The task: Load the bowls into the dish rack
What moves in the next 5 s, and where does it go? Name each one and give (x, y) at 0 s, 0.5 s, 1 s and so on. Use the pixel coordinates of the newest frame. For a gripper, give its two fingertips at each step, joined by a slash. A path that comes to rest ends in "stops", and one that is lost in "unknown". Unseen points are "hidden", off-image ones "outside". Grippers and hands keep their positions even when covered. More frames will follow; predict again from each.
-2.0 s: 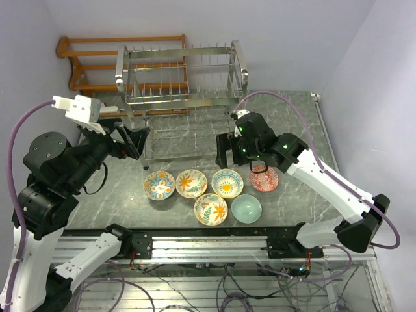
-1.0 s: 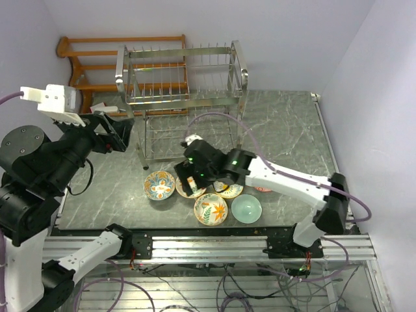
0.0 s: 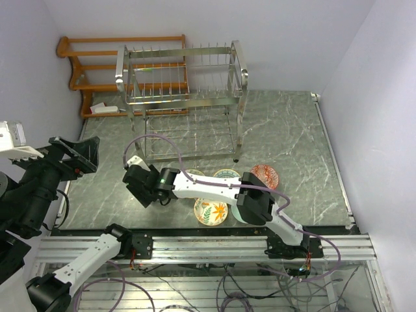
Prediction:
blue and orange patterned bowl: hidden hidden hidden (158, 166) (152, 160) (154, 160) (165, 154) (168, 132) (163, 124) (162, 120) (161, 117)
robot's left gripper: (67, 143)/(97, 137) (67, 143)/(97, 136) (67, 141)/(99, 135) (67, 140)/(99, 134) (64, 138)/(96, 132) (64, 136)/(97, 130) (65, 135)/(97, 129) (66, 133)/(99, 126) (73, 130)/(106, 124) (82, 123)/(114, 117) (88, 118)/(120, 113)
robot's right gripper: (146, 198)/(158, 187) (153, 199)/(158, 192) (148, 193)/(149, 192) (149, 171)/(150, 171) (143, 167)/(144, 167) (148, 156)/(149, 157) (158, 153)/(158, 153) (165, 125)/(165, 125) (159, 117)/(159, 117) (160, 108)/(160, 108) (161, 108)/(161, 108)

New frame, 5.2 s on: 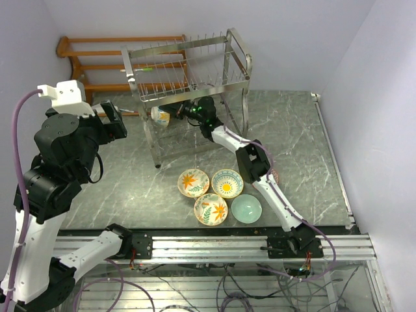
cream bowl with orange flower: (194, 183) (194, 183) (194, 183) (194, 183) (194, 183) (194, 183) hidden hidden hidden (186, 174) (173, 163)
robot's left gripper: (88, 118)/(120, 113) (87, 118)/(119, 113) (83, 119)/(115, 115) (80, 121)/(112, 117) (76, 128)/(109, 125) (79, 135)/(111, 133) (72, 143)/(104, 140) (69, 145)/(101, 141) (72, 146)/(104, 141) (71, 144)/(103, 140) (70, 138)/(103, 135)
robot's right gripper: (160, 108)/(161, 108) (159, 109)/(162, 115) (160, 106)/(165, 113) (162, 115)/(166, 123) (161, 144)/(168, 148) (159, 179)/(177, 176) (176, 192)/(190, 185) (177, 193)/(187, 187) (182, 186)/(183, 186) (171, 176)/(173, 175) (167, 161)/(167, 161)

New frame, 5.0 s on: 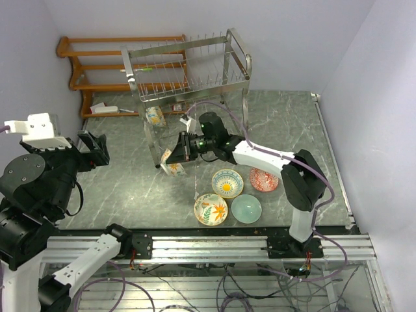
cream bowl with orange flower: (173, 163) (176, 144) (172, 124) (169, 110) (168, 108) (166, 112) stops
robot's left gripper: (70, 138)/(103, 135) (71, 131)/(104, 126) (76, 126)/(109, 121) (85, 120)/(117, 116) (90, 118)/(122, 114) (92, 117)/(123, 113) (90, 118)/(122, 114) (90, 116)/(122, 114) (91, 116)/(123, 114) (91, 117)/(123, 115) (85, 125)/(117, 123)
robot's right gripper: (167, 162)/(167, 162) (173, 141)/(173, 142) (170, 117)/(170, 117) (169, 103)/(169, 103) (170, 98)/(170, 99) (167, 104)/(167, 104) (167, 105)/(167, 108) (166, 103)/(168, 109) (168, 100)/(170, 106) (165, 120)/(167, 126) (164, 153)/(171, 155)

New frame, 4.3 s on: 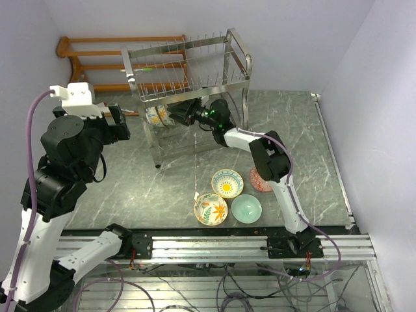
cream bowl with orange flower and green leaves: (211, 209) (211, 209) (211, 209) (211, 209) (211, 209) (211, 209) (214, 209) (200, 203) (181, 175) (177, 147) (176, 129)
robot's left gripper: (92, 116)/(124, 114) (88, 122)/(120, 121) (89, 128)/(120, 128) (87, 133)/(118, 132) (84, 136)/(116, 135) (84, 136)/(115, 135) (85, 137)/(116, 135) (82, 138)/(113, 135) (72, 136)/(104, 131) (78, 124)/(110, 118) (84, 116)/(115, 110)
robot's right gripper: (167, 109)/(169, 116) (166, 138)/(169, 143) (172, 183)/(184, 182) (183, 216)/(197, 209) (193, 217)/(205, 211) (197, 218)/(204, 215) (201, 215)/(202, 214) (187, 204)/(188, 203) (178, 170)/(179, 170) (179, 142)/(179, 142) (182, 121)/(182, 122)

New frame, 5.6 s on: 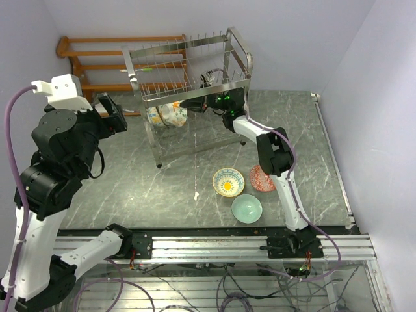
robot's left gripper: (89, 112)/(120, 106) (92, 111)/(123, 105) (93, 112)/(124, 106) (96, 112)/(126, 107) (98, 112)/(128, 107) (97, 113)/(128, 108) (96, 113)/(127, 108) (95, 113)/(126, 108) (95, 114)/(126, 109) (94, 118)/(125, 114) (94, 127)/(125, 126)
robot's right gripper: (180, 105)/(180, 105) (180, 99)/(180, 99) (182, 98)/(182, 99) (184, 100)/(184, 101) (183, 102)/(183, 103) (182, 105)/(182, 107) (181, 103)/(183, 109) (179, 93)/(182, 99) (179, 107)/(183, 113) (169, 141)/(174, 146) (177, 175)/(188, 175)

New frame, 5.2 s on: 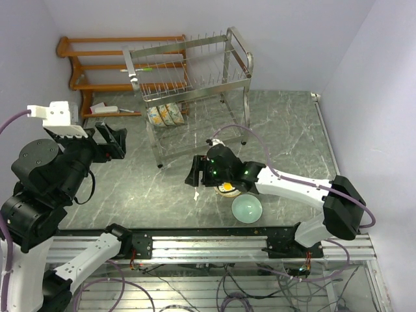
yellow bowl with sun pattern: (229, 183) (229, 183) (229, 183) (231, 183) (224, 178) (200, 165) (185, 149) (183, 128) (182, 115) (182, 106) (182, 101)
robot's left gripper: (95, 129)/(125, 129) (94, 133)/(124, 133) (97, 136)/(127, 135) (98, 136)/(128, 135) (98, 136)/(127, 135) (92, 132)/(122, 130) (90, 123)/(121, 119) (97, 114)/(128, 111) (100, 111)/(131, 107) (101, 110)/(132, 107) (103, 111)/(134, 108)
robot's right gripper: (186, 181)/(201, 180) (203, 187)/(220, 184) (213, 190)/(224, 187) (218, 188)/(220, 187) (210, 183)/(211, 183) (192, 162)/(193, 162) (182, 147)/(183, 148) (182, 122)/(182, 123) (183, 106)/(183, 107) (183, 99)/(183, 99) (185, 96)/(185, 96)

